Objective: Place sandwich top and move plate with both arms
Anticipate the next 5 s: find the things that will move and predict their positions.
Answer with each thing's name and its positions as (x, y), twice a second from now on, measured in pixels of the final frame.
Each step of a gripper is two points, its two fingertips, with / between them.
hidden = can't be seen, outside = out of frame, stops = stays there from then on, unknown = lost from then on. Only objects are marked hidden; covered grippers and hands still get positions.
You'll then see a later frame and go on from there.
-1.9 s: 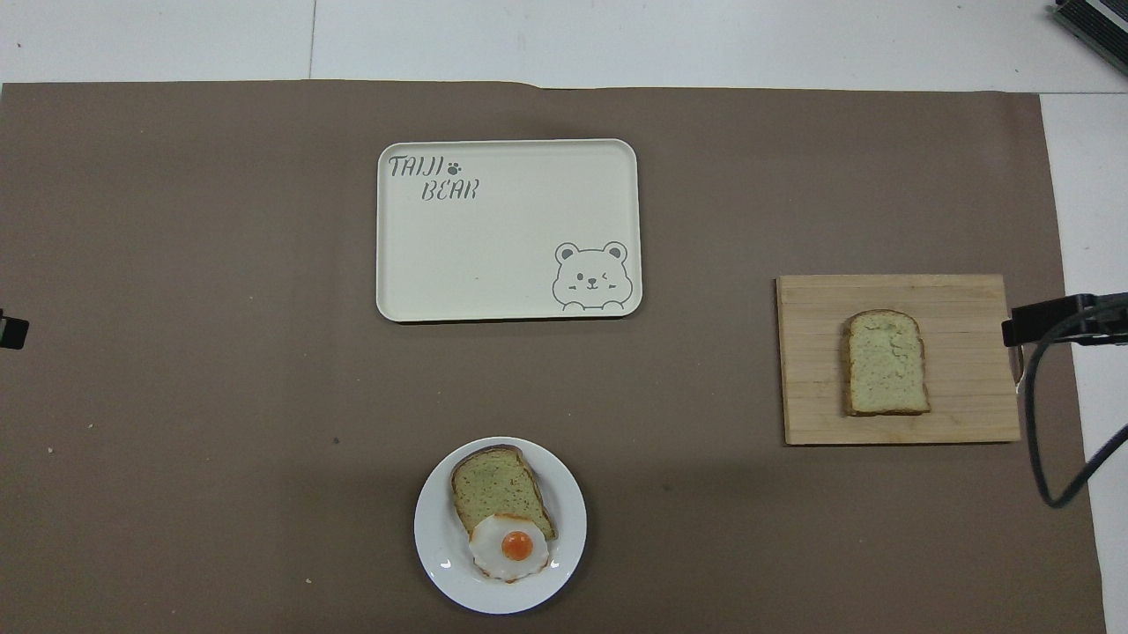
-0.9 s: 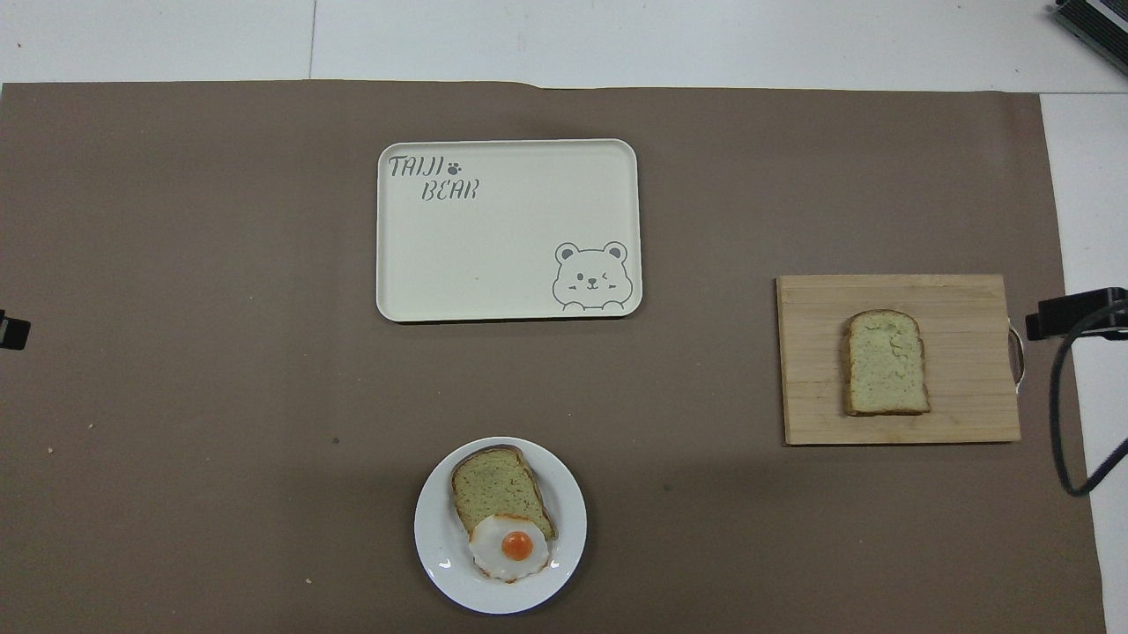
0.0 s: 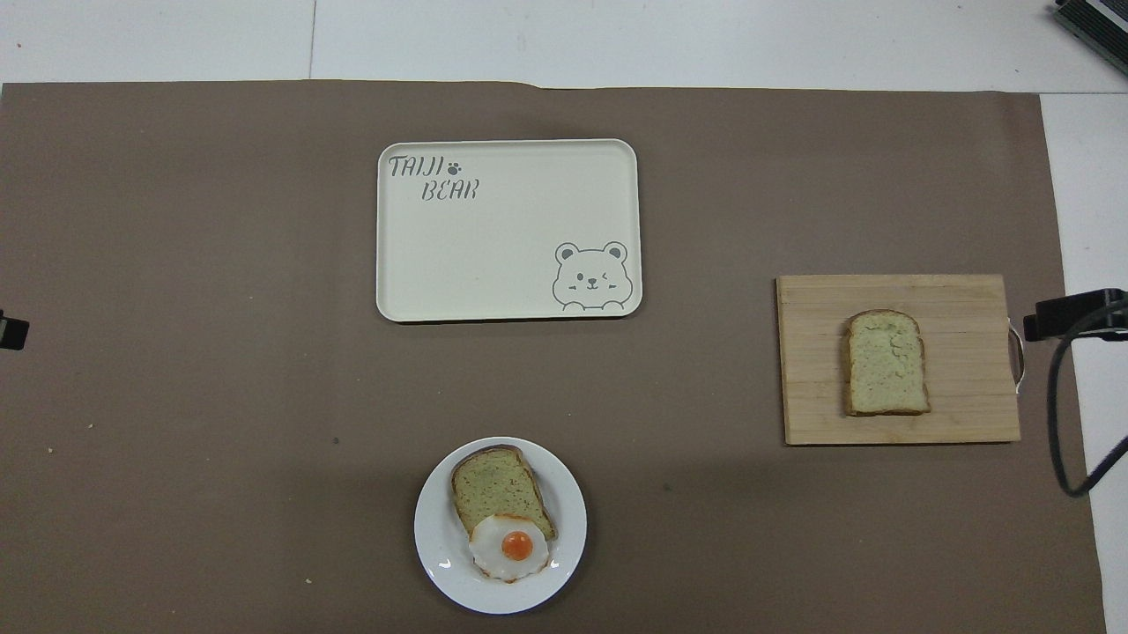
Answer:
robot's left gripper: (5, 338)/outside (5, 338)/outside (7, 338)/outside (4, 323)/outside (57, 331)/outside (97, 357)/outside (95, 356)/outside (85, 336)/outside (87, 320)/outside stops
robot's right gripper: outside/(1036, 328) outside/(1035, 328) outside/(1034, 330) outside/(1034, 333) outside/(1034, 336) outside/(1033, 337) outside/(1030, 339) (1082, 325)/(988, 323) (1001, 294)/(923, 299) (968, 284)/(898, 288) (936, 310)/(877, 313)

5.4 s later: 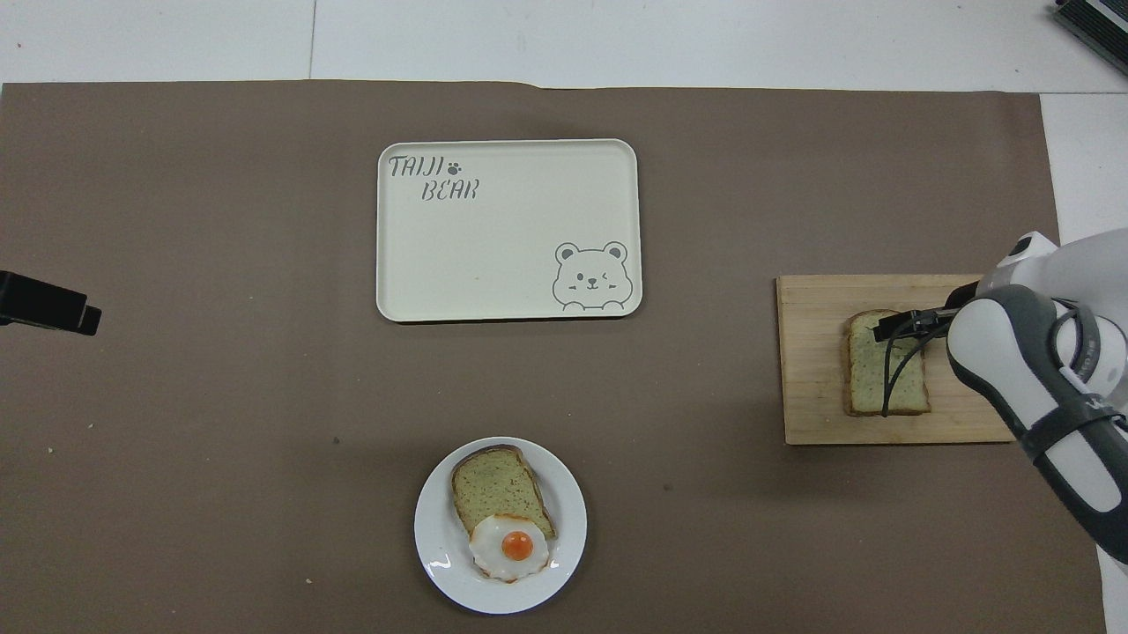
plain bread slice: (886, 363) (886, 363) (886, 360) (880, 353) (881, 349) (900, 374) (890, 400) (844, 422) (770, 452) (680, 476) (578, 491)
robot's right gripper: (935, 329)/(879, 333) (926, 325)/(880, 328) (905, 325)/(895, 326) (901, 317)/(896, 317) (909, 308)/(903, 309) (937, 336)/(931, 337) (918, 355)/(912, 356) (880, 375)/(874, 376) (797, 405)/(790, 406) (713, 437)/(707, 437) (615, 448)/(607, 449)

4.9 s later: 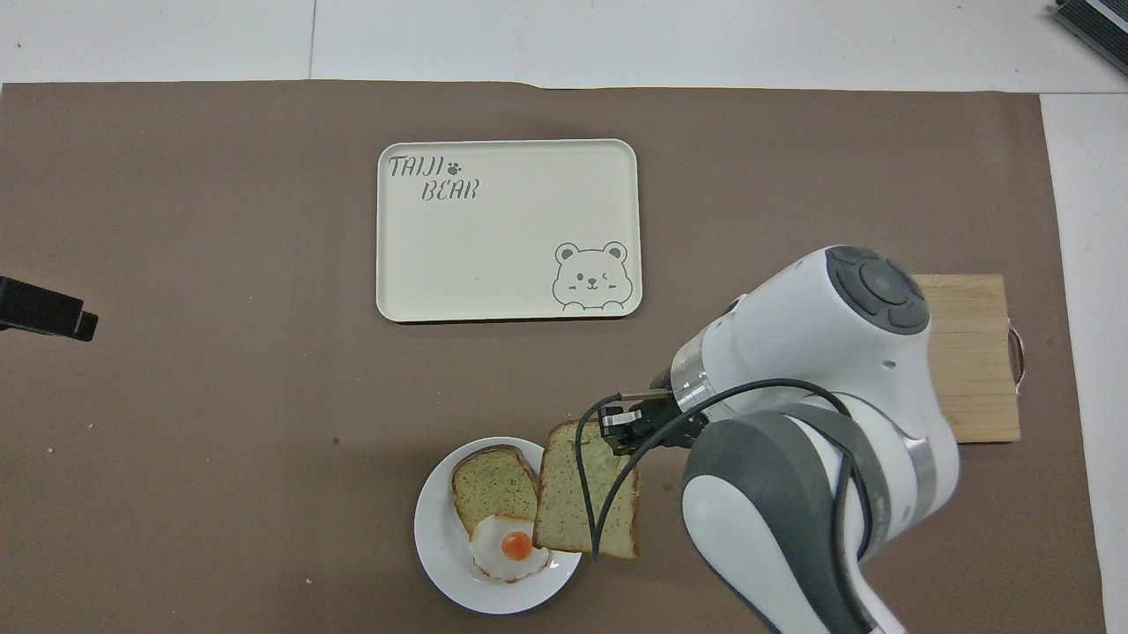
plain bread slice: (589, 490) (491, 504) (478, 511) (482, 511) (491, 497) stops
robot's left gripper: (78, 330)/outside (79, 332)/outside (80, 334)/outside (81, 335)/outside (82, 336)/outside (83, 336)/outside (83, 337)/outside (84, 346)/outside (126, 353)/(34, 340) (215, 357)/(157, 352) (302, 389)/(263, 391)
robot's right gripper: (624, 446)/(617, 446) (529, 459)/(522, 459) (506, 469)/(499, 471) (505, 472)/(499, 473) (515, 453)/(509, 455) (520, 460)/(514, 461) (553, 437)/(502, 455) (575, 388)/(509, 412) (657, 328)/(582, 347) (738, 307)/(653, 319) (825, 291)/(733, 293)

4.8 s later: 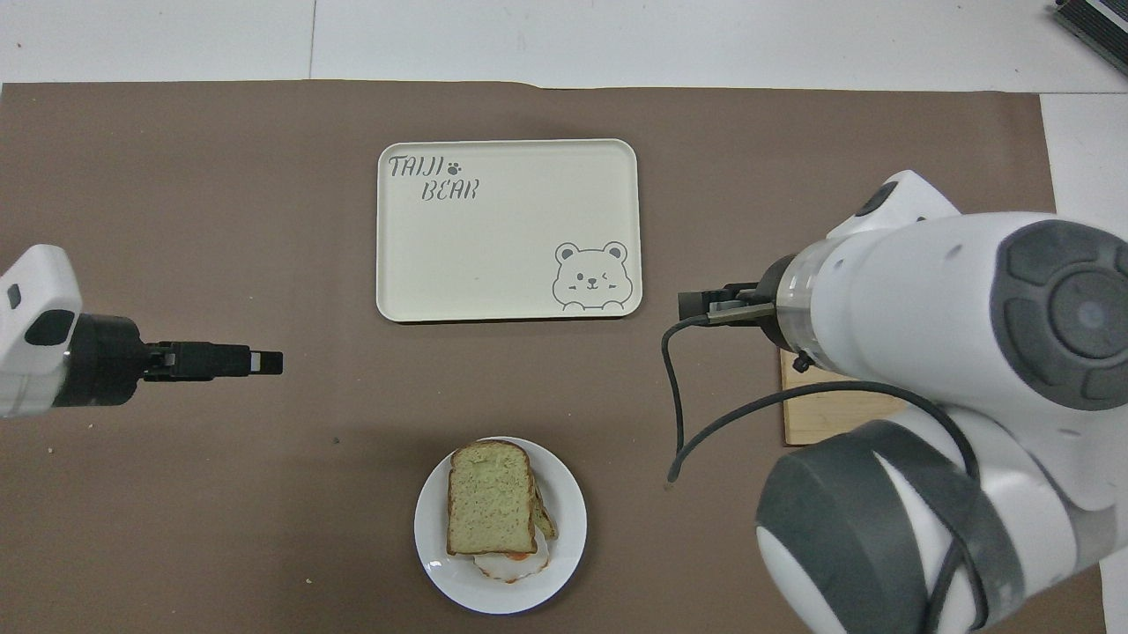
plain bread slice: (492, 498) (492, 498) (492, 498) (492, 498) (492, 498) (490, 495) (500, 460) (488, 340) (473, 253) (484, 223) (501, 206)
round white plate: (500, 525) (500, 525) (500, 525) (500, 525) (500, 525) (500, 523) (506, 490) (491, 372) (477, 287) (491, 255) (510, 237)
dark-crusted bread slice: (502, 495) (502, 495) (502, 495) (502, 495) (502, 495) (501, 493) (507, 460) (493, 342) (478, 259) (491, 228) (510, 210)
fried egg: (509, 548) (509, 548) (509, 548) (509, 548) (509, 548) (509, 546) (514, 511) (502, 391) (486, 308) (501, 276) (522, 256)
robot's left gripper: (275, 364)/(229, 366) (338, 431)/(310, 426) (378, 482)/(353, 469) (412, 496)/(390, 486) (435, 501)/(422, 495) (432, 501)/(429, 500) (439, 459)/(437, 458) (421, 345)/(419, 345) (406, 259)/(404, 259) (420, 232)/(418, 233) (451, 218)/(441, 220)
robot's right gripper: (792, 296)/(701, 302) (881, 287)/(787, 283) (994, 300)/(892, 286) (1096, 306)/(989, 299) (1089, 325)/(983, 318) outside/(1026, 324) outside/(1028, 325) (1116, 322)/(1013, 328) (1115, 334)/(1013, 340) stops

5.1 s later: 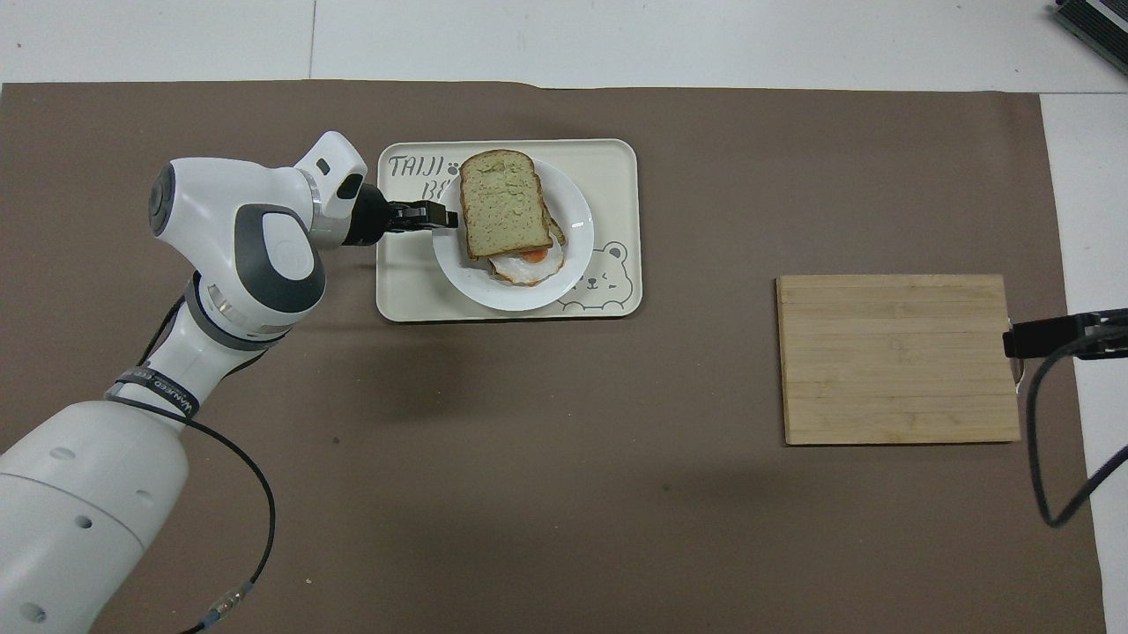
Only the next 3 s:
robot's left gripper: (452, 218)/(436, 220) (379, 181)/(326, 177) (231, 211)/(161, 190) (76, 237)/outside (14, 260)/outside outside outside

